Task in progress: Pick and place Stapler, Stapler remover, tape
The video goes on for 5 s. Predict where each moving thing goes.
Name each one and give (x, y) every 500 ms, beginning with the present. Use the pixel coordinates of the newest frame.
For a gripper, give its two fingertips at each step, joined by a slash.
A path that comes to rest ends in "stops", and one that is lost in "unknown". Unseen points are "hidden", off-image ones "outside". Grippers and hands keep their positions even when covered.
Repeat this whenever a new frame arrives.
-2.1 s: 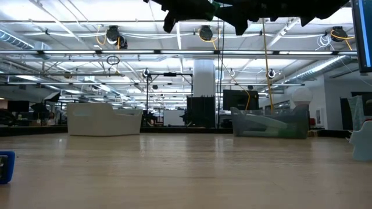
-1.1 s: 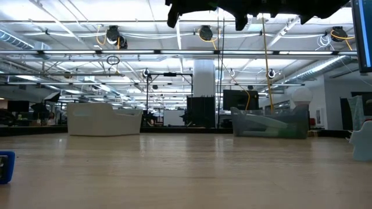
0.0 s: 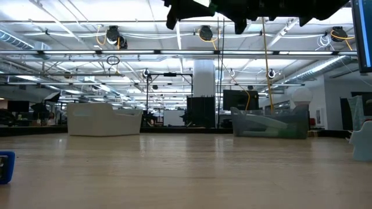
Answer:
small green stapler: (217, 5) (217, 9) (219, 18) (240, 63) (254, 103) (262, 116) (264, 123) (263, 126) stops
robot's left gripper: (212, 15)/(218, 1) (208, 25)/(214, 11) (192, 48)/(201, 36) (178, 61)/(186, 53) (178, 61)/(186, 54) (178, 61)/(186, 54) (178, 61)/(185, 54) (178, 61)/(185, 54) (164, 63)/(167, 53) (76, 67)/(50, 42) outside
robot's right gripper: outside/(212, 5) (213, 3)/(212, 8) (214, 15)/(213, 18) (239, 79)/(240, 79) (252, 104)/(253, 104) (259, 121)/(260, 120) (259, 122)/(261, 121) (258, 118)/(259, 117) (258, 54)/(258, 60) (281, 8)/(278, 17) (281, 8)/(278, 17)

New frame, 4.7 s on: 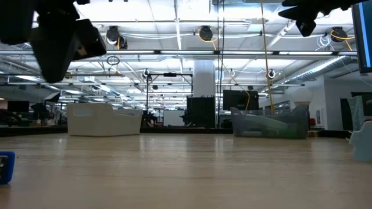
small blue stapler: (3, 167) (3, 167) (3, 167) (5, 167) (13, 166) (86, 120) (176, 64) (225, 34) (225, 35) (224, 36) (225, 42)
robot's left gripper: (55, 82)/(16, 50) outside outside outside outside (161, 97)/(163, 92) (221, 40)/(224, 35) (225, 37)/(228, 32) (224, 39)/(227, 34) (224, 40)/(227, 35) (222, 42)/(225, 37)
robot's right gripper: (281, 8)/(278, 17) (281, 9)/(278, 18) (281, 9)/(278, 18) (281, 9)/(278, 18) (281, 9)/(278, 17) (279, 11)/(273, 22) (270, 5)/(259, 21) (236, 22)/(227, 39) (225, 28)/(219, 42) (224, 32)/(221, 37) (223, 34)/(221, 38)

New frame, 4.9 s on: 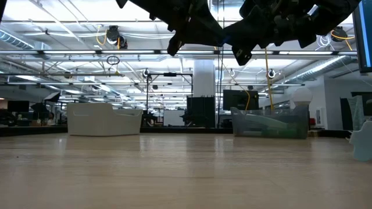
small blue stapler: (224, 37) (231, 62) (238, 88) (247, 103) (248, 115) (248, 123) (250, 131) stops
robot's left gripper: (222, 42)/(226, 36) (209, 60)/(218, 48) (166, 92)/(174, 87) (166, 92)/(173, 88) (166, 91)/(173, 88) (166, 92)/(173, 88) (165, 92)/(173, 89) (161, 94)/(168, 91) (76, 95)/(57, 80) (23, 87)/outside outside
robot's right gripper: (223, 33)/(221, 38) (220, 40)/(219, 44) (233, 84)/(234, 86) (246, 99)/(247, 100) (247, 116)/(249, 116) (243, 122)/(245, 122) (242, 121)/(244, 121) (239, 108)/(242, 108) (243, 53)/(244, 58) (246, 46)/(247, 51) (243, 48)/(244, 54)

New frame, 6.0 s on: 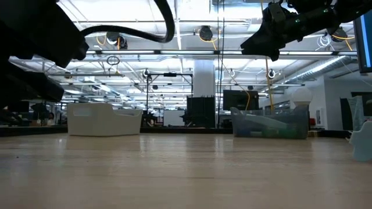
yellow staple remover: hidden hidden hidden hidden (57, 121) (120, 77) (182, 33) (220, 7) (220, 7) (220, 10) (219, 23)
robot's left gripper: outside outside outside outside (84, 120)/(80, 118) (200, 39)/(202, 33) (220, 4)/outside stops
robot's right gripper: (241, 47)/(242, 53) (240, 42)/(241, 48) (240, 42)/(241, 48) (240, 42)/(241, 48) (240, 42)/(241, 48) (245, 33)/(243, 41) (232, 23)/(228, 38) (226, 13)/(220, 34) outside/(216, 22) (213, 2)/(208, 19) (213, 6)/(210, 13)

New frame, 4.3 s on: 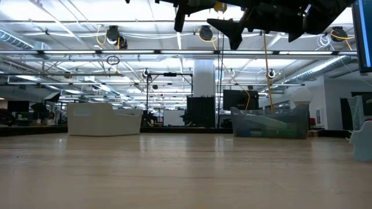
yellow staple remover: (220, 5) (220, 18) (219, 30) (218, 43) (236, 74) (252, 102) (254, 115) (254, 126) stops
robot's left gripper: (220, 2)/outside (220, 3)/outside (220, 5)/outside (208, 23)/(213, 9) (189, 46)/(196, 35) (187, 47)/(195, 37) (186, 47)/(195, 37) (186, 47)/(195, 37) (186, 47)/(195, 38) (186, 47)/(194, 38) (188, 44)/(196, 33)
robot's right gripper: outside/(209, 21) (213, 4)/(210, 16) (212, 8)/(211, 13) (213, 38)/(212, 43) (236, 87)/(238, 90) (245, 103)/(247, 105) (246, 116)/(248, 118) (246, 118)/(249, 121) (242, 96)/(244, 99) (285, 49)/(285, 49) (363, 69)/(363, 70)

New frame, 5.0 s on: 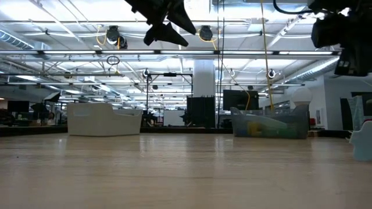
robot's left gripper: (188, 44)/(196, 33) (186, 43)/(194, 31) (183, 43)/(191, 32) (183, 41)/(191, 29) (175, 49)/(181, 39) stops
robot's right gripper: (363, 69)/(363, 70) outside outside outside outside outside outside outside outside outside outside

